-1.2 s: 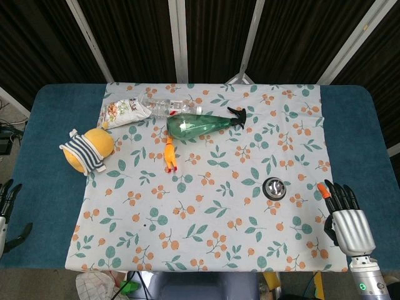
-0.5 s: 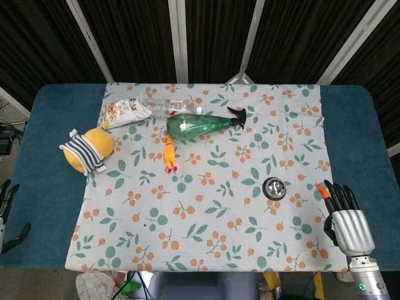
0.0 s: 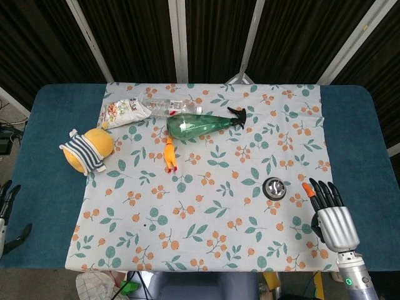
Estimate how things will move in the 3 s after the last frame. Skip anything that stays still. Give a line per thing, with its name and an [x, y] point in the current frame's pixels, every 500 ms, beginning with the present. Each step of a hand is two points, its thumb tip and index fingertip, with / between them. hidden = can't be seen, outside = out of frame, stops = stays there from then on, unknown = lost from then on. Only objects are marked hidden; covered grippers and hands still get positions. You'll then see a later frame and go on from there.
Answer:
left robot hand: [31, 225]/[19, 186] [33, 223]/[23, 184] [31, 222]/[20, 183] [34, 221]/[25, 183] stops
right robot hand: [318, 212]/[304, 184] [289, 198]/[274, 173] [266, 186]/[253, 164] [266, 182]/[256, 164] [266, 182]/[257, 168] [266, 181]/[256, 165] [302, 189]/[289, 160]

